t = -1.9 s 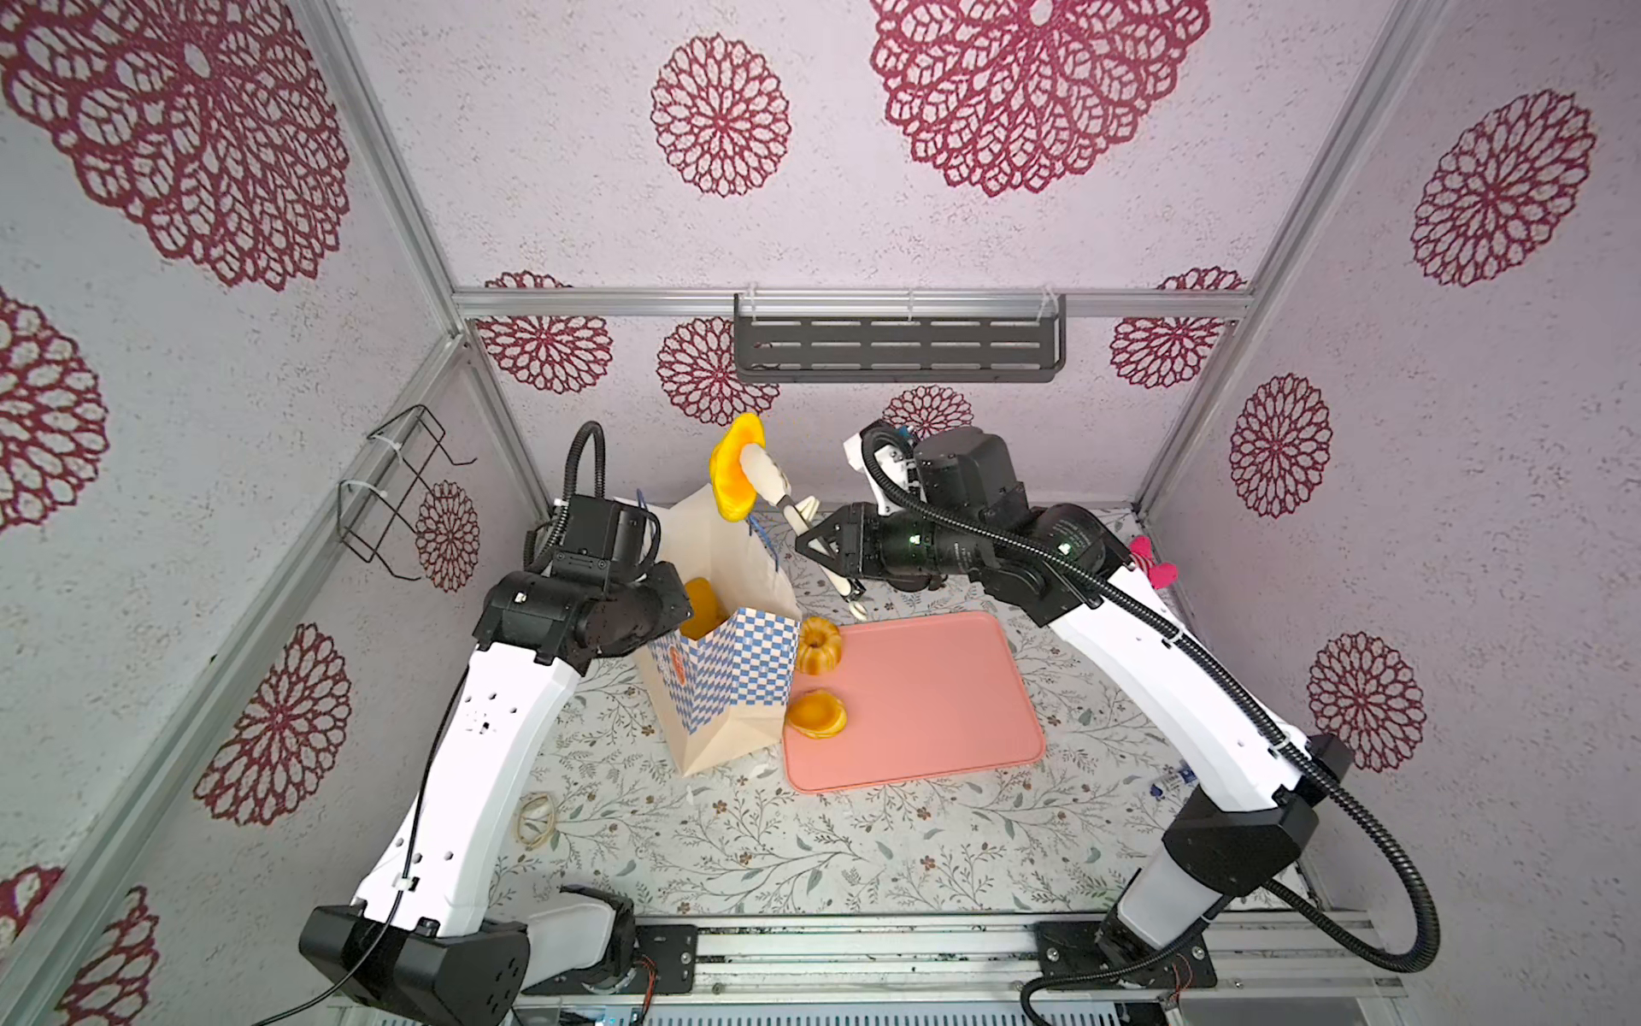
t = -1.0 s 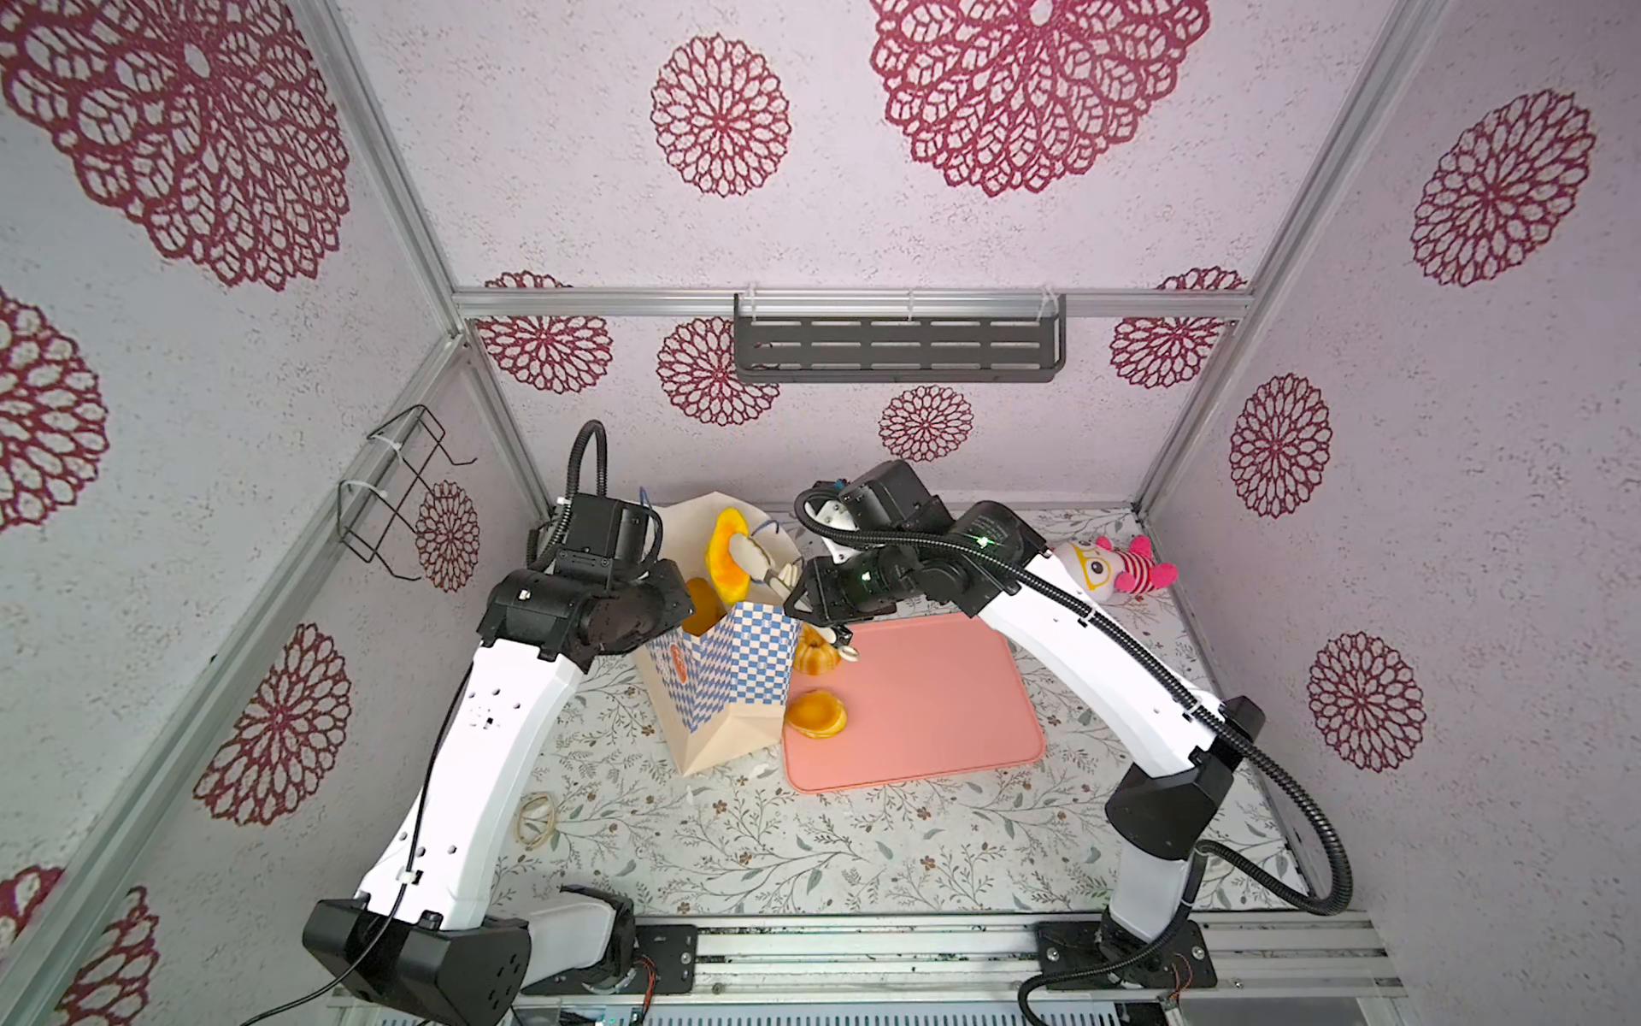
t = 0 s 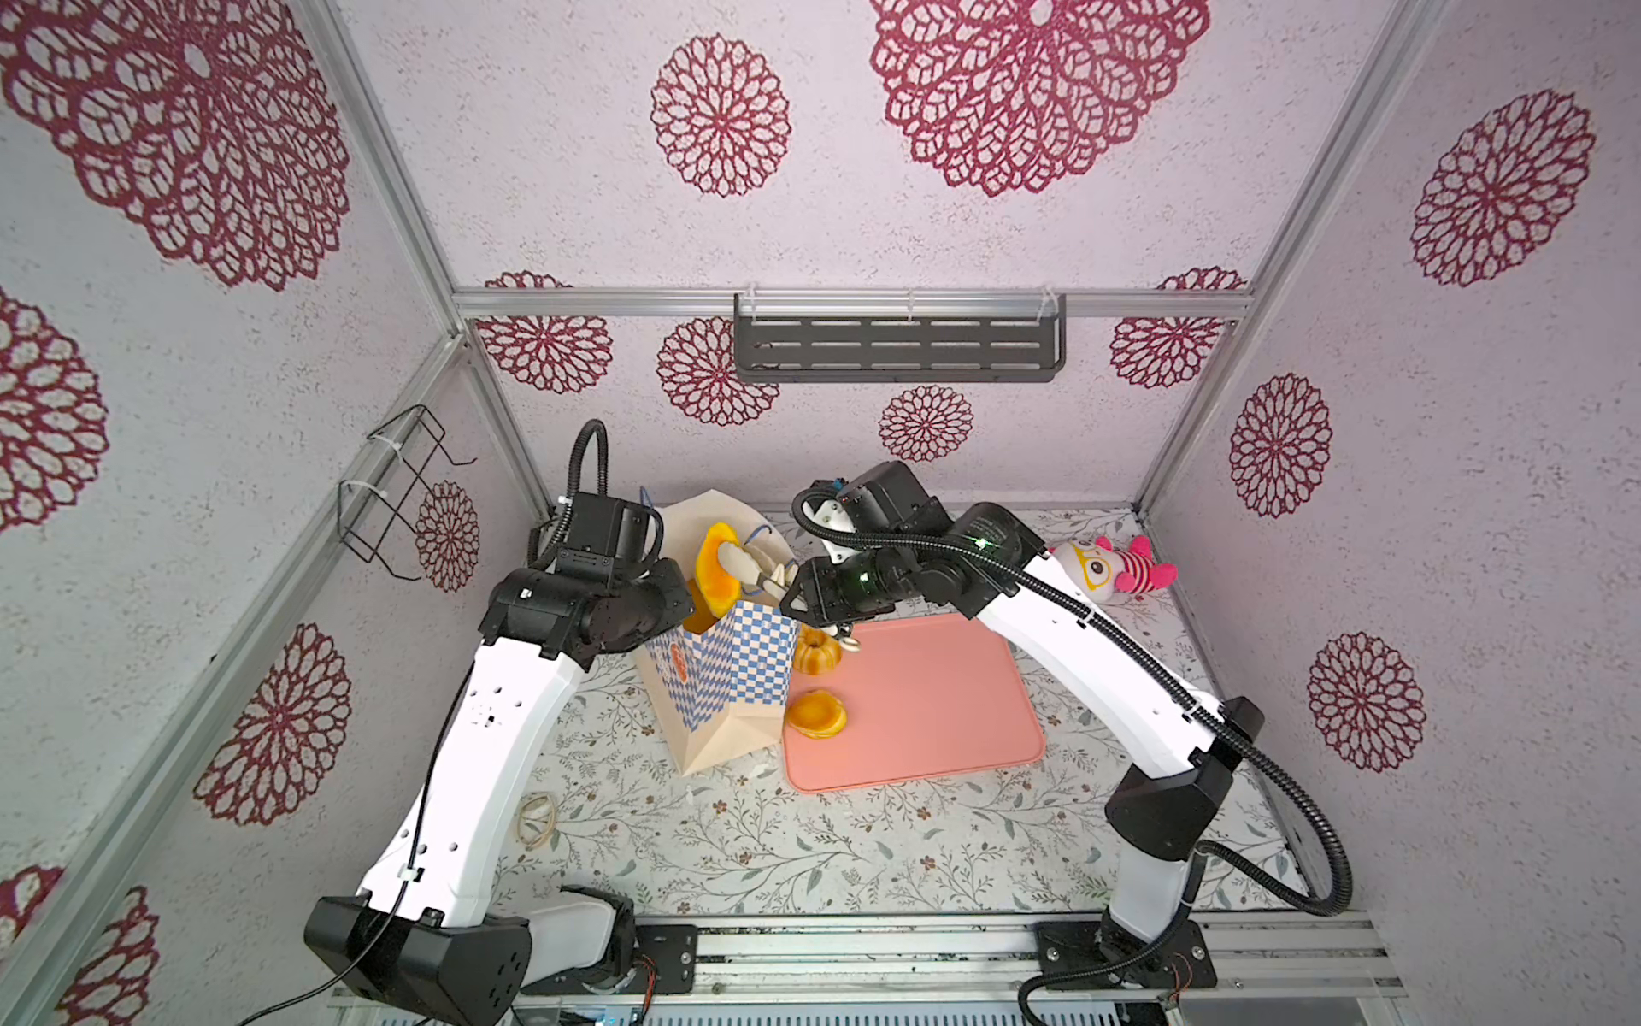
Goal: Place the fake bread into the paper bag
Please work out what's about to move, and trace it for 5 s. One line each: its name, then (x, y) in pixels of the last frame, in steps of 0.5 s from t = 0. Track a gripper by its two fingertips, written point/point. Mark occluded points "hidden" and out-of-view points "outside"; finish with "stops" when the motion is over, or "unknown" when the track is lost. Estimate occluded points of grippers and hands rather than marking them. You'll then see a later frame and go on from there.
oval yellow bread: (718, 569) (700, 608) stops
round yellow bun: (815, 713) (815, 713) (815, 713) (815, 713) (815, 713) (815, 713) (819, 710) (834, 698) (872, 633) (837, 485) (740, 464)
white-tipped tongs: (787, 593) (798, 565) (907, 522) (932, 656) (896, 726) (884, 736) (883, 737) (898, 731) (938, 685) (908, 561) (825, 542)
robot's right gripper: (784, 607)/(806, 604) (792, 581)/(814, 580) (892, 522)/(912, 526) (921, 670)/(939, 677) (888, 750)/(907, 756) (883, 753)/(906, 760) (873, 754)/(895, 761) (877, 750)/(891, 754) (931, 697)/(944, 702) (909, 573)/(921, 578) (817, 550)/(828, 553)

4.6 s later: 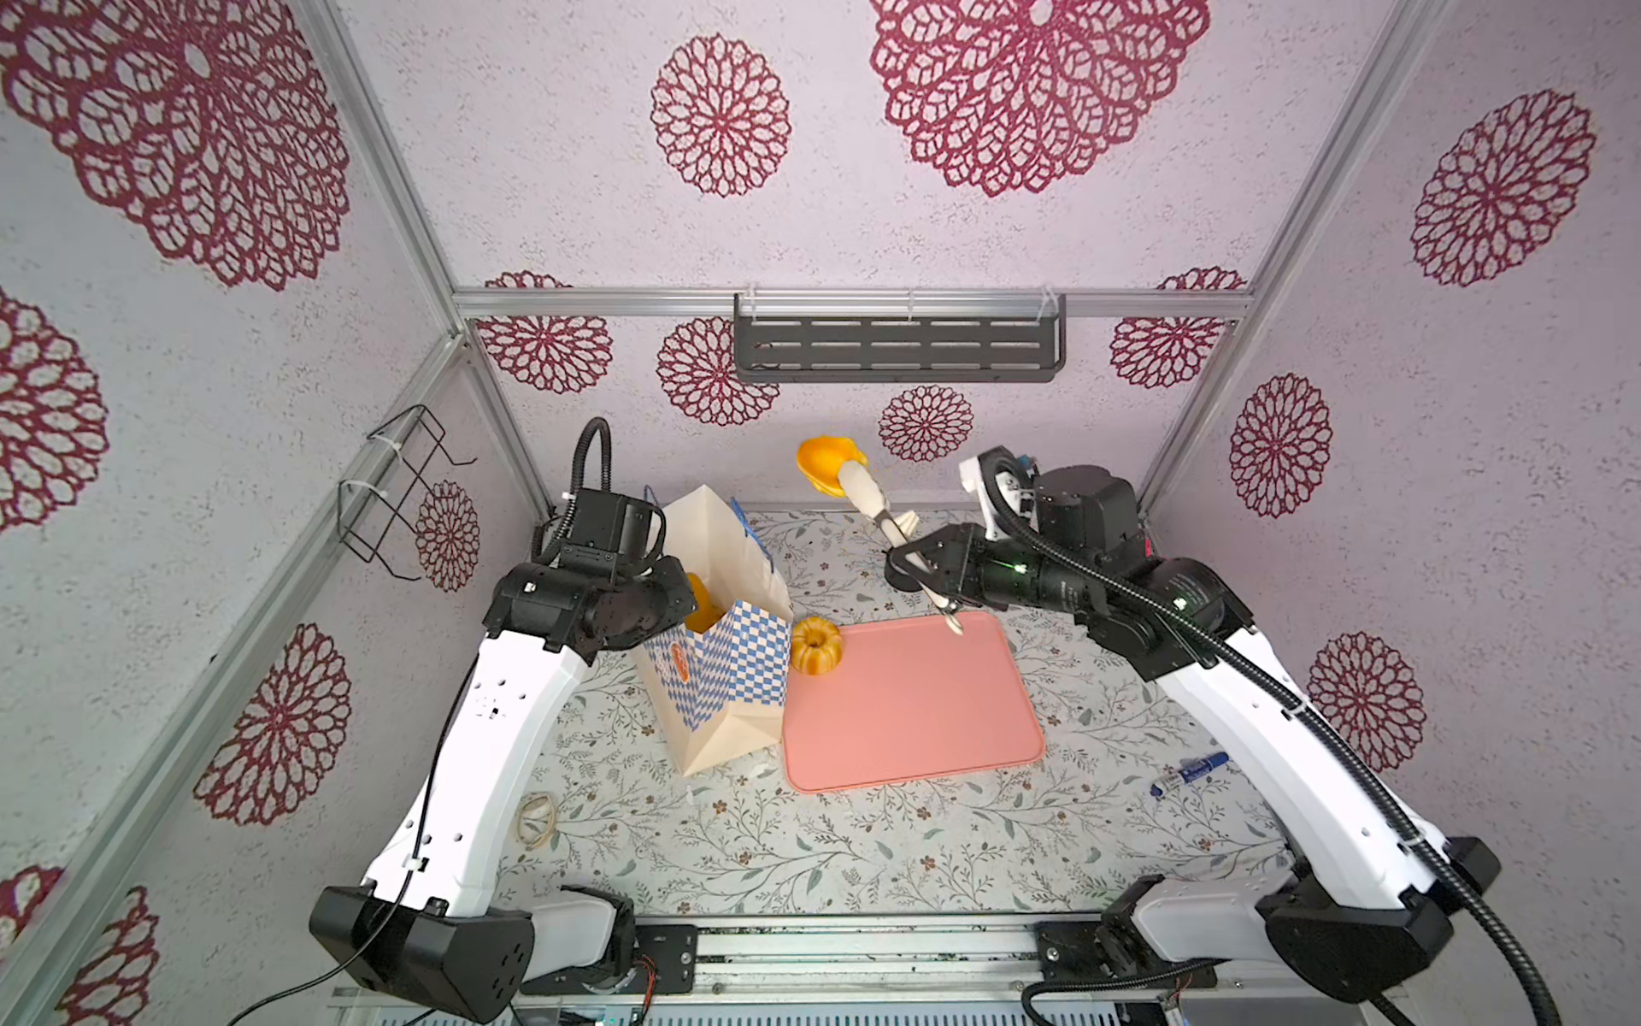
round yellow bun: (831, 464) (726, 464) (710, 518) (709, 577) (705, 603) hidden hidden hidden hidden hidden hidden
white-tipped tongs: (903, 544) (813, 541) (792, 569) (786, 606) (785, 600) (823, 547) (898, 534) (937, 589) (907, 639) (870, 649) (864, 652)
robot's right gripper: (895, 557)/(906, 562) (810, 554)/(822, 557) (786, 585)/(801, 587) (789, 622)/(804, 622) (785, 614)/(808, 614) (801, 577)/(825, 578) (906, 526)/(928, 533) (936, 605)/(957, 616) (899, 648)/(920, 660) (859, 657)/(881, 667) (853, 666)/(874, 675)

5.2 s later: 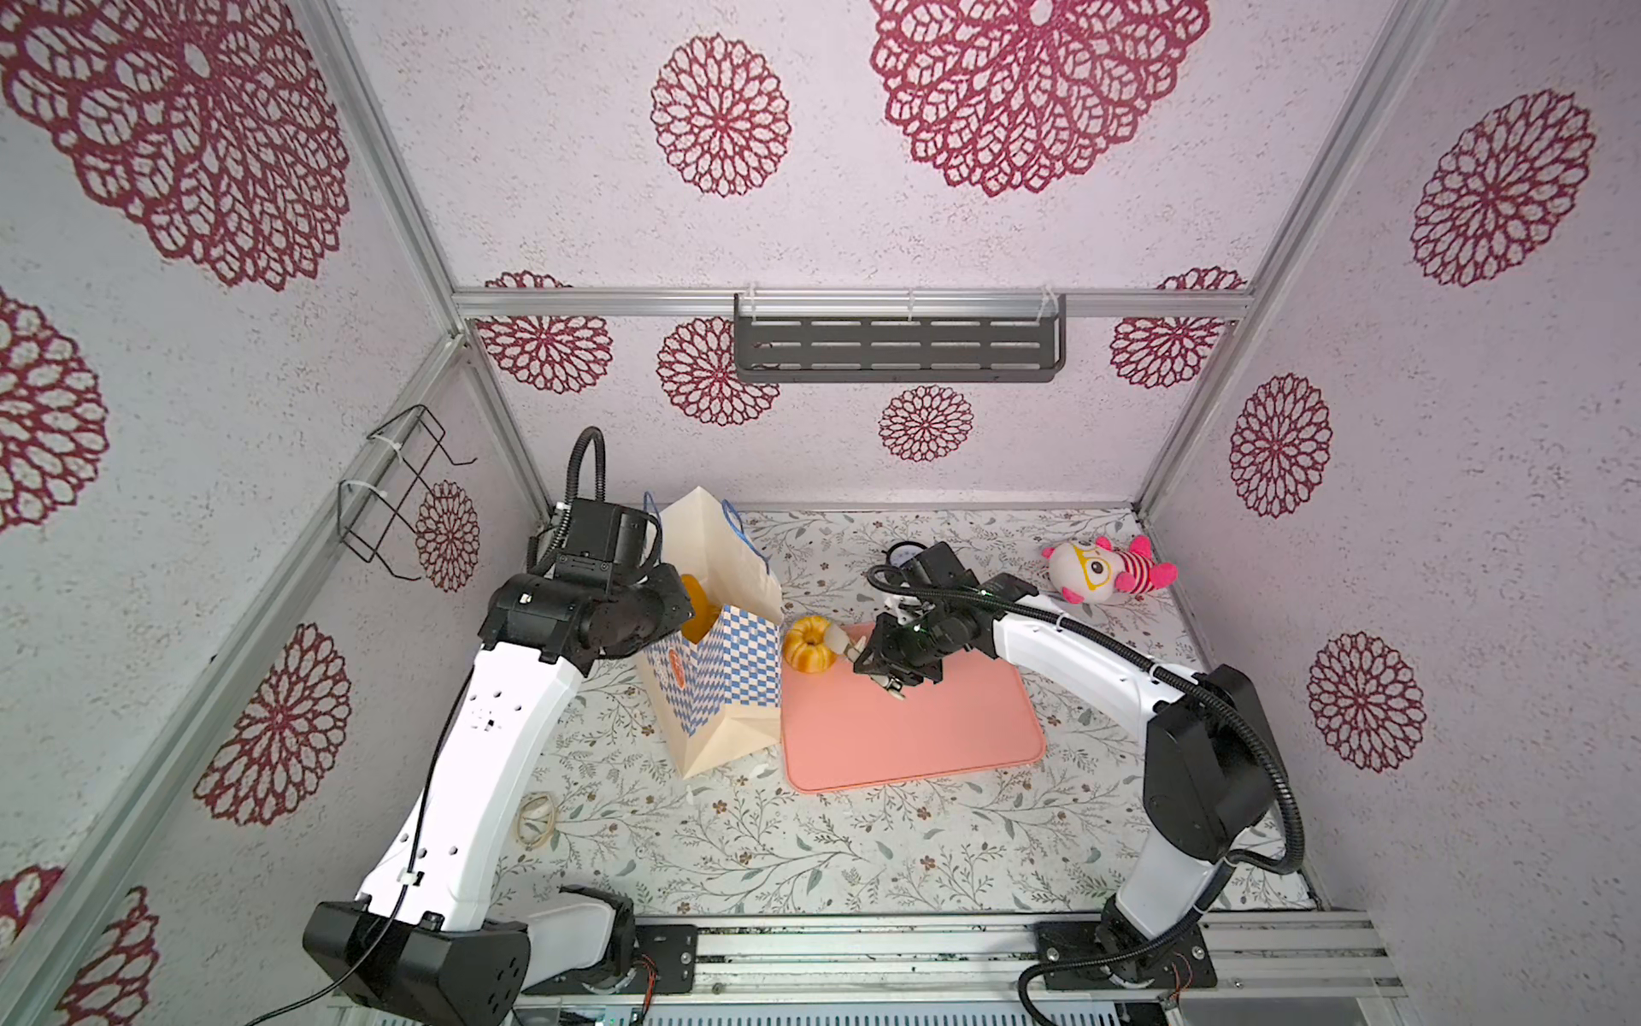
fluted ring bread: (813, 644) (815, 641) (828, 572) (792, 476) (707, 427) (700, 496) (707, 550) (723, 595) stops
white-tipped tongs: (864, 654) (869, 654) (892, 607) (868, 530) (798, 488) (787, 535) (780, 555) (777, 557) (839, 546) (901, 535) (940, 546)
robot's left gripper: (674, 611)/(676, 610) (673, 610)/(674, 609) (673, 610)/(675, 609) (673, 609)/(675, 608) (672, 608)/(674, 607) (670, 608)/(672, 607) (670, 609)/(672, 608) (670, 609)/(672, 608) (665, 612)/(667, 611) (632, 635)/(646, 626) (597, 656)/(665, 614)
robot's right gripper: (856, 668)/(871, 674) (860, 667)/(874, 673) (888, 626)/(902, 632) (888, 515)/(901, 521) (783, 502)/(796, 506) (775, 553)/(789, 555) (777, 579)/(793, 580) (769, 566)/(791, 568) (802, 500)/(820, 504) (900, 512)/(916, 518) (932, 554)/(947, 560)

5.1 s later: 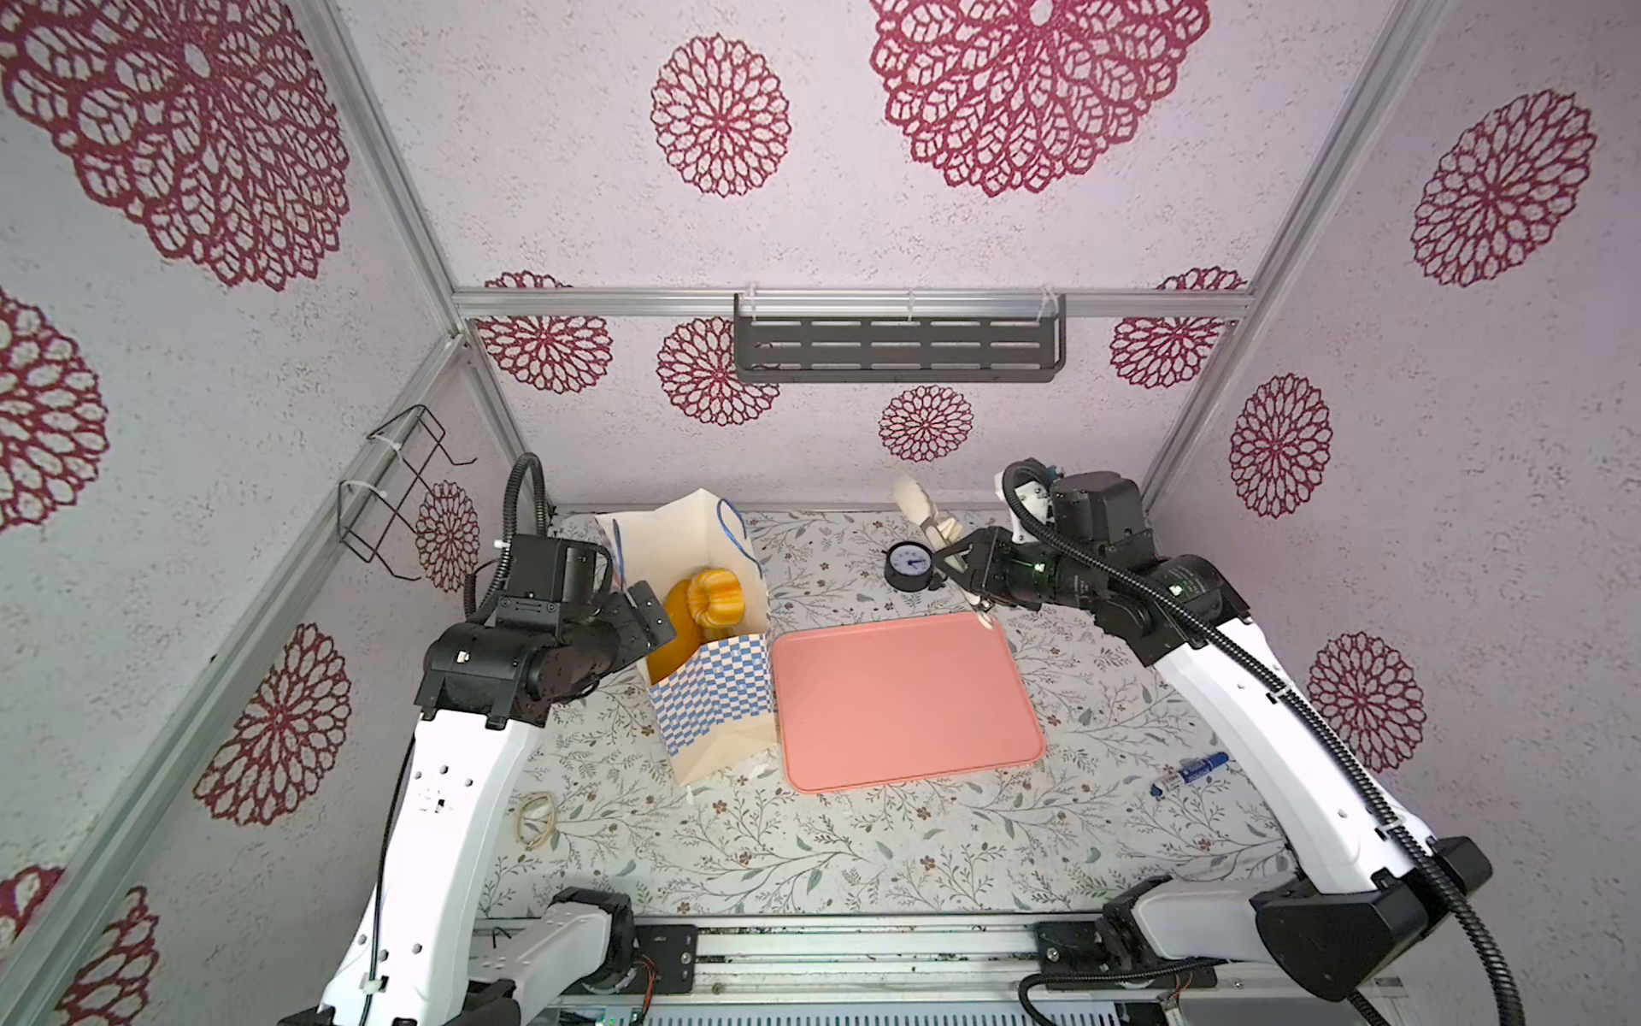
white-tipped tongs: (944, 549) (1007, 579) (1077, 613) (1082, 640) (1079, 666) (1074, 693) (1080, 695) stops
robot's left gripper: (596, 658)/(664, 616) (561, 682)/(635, 636) (565, 640)/(636, 589) (746, 587)/(823, 563) (855, 602)/(932, 597) (891, 629)/(965, 636) (889, 632)/(964, 639) (887, 629)/(962, 634) (873, 612)/(950, 617) (694, 540)/(781, 523) (475, 645)/(555, 590)
robot's right gripper: (936, 558)/(951, 564) (977, 575)/(993, 583) (1061, 638)/(1078, 646) (1068, 683)/(1086, 689) (1063, 701)/(1080, 706) (1065, 721)/(1085, 728) (1067, 722)/(1106, 735) (1064, 714)/(1114, 732) (1071, 686)/(1128, 708) (1086, 607)/(1141, 631) (1105, 552)/(1170, 576)

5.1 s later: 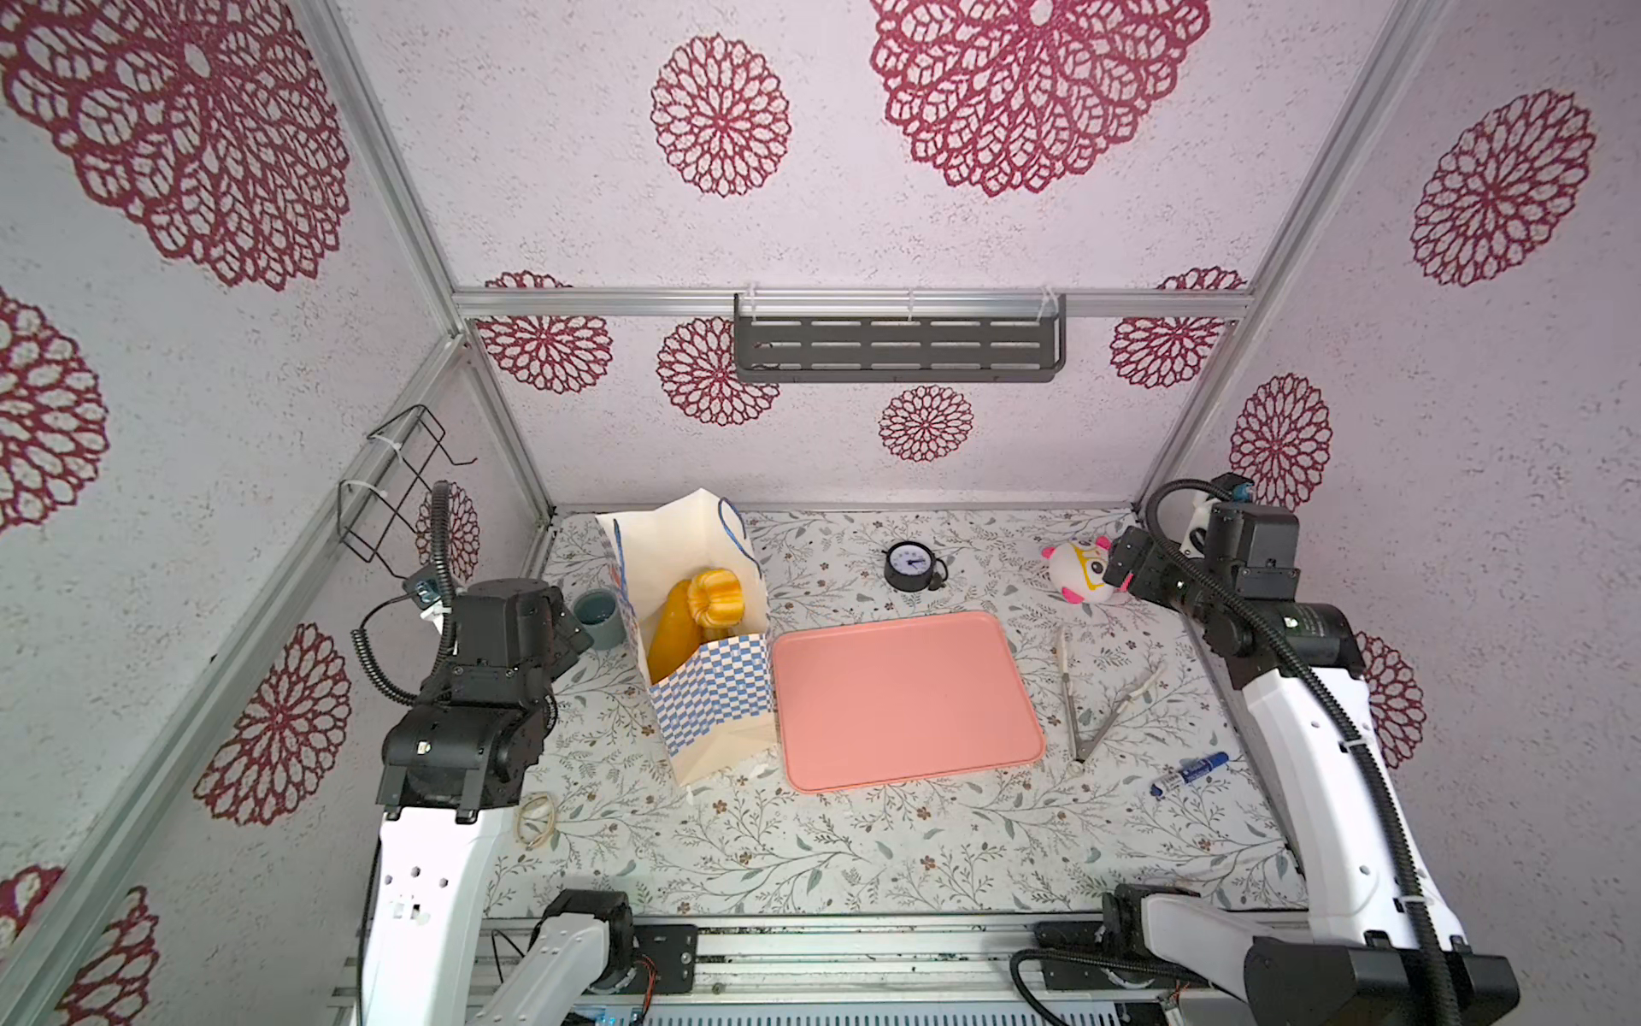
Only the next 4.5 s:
robot's left gripper: (472, 669)/(547, 612) (483, 721)/(544, 661) (508, 730)/(569, 682) (513, 707)/(573, 663) (518, 673)/(578, 636) (532, 681)/(593, 649) (537, 639)/(599, 611) stops
robot's right gripper: (1116, 547)/(1190, 574) (1137, 549)/(1215, 577) (1101, 644)/(1173, 665) (1092, 643)/(1160, 662) (1079, 643)/(1144, 660) (1059, 651)/(1123, 660) stops

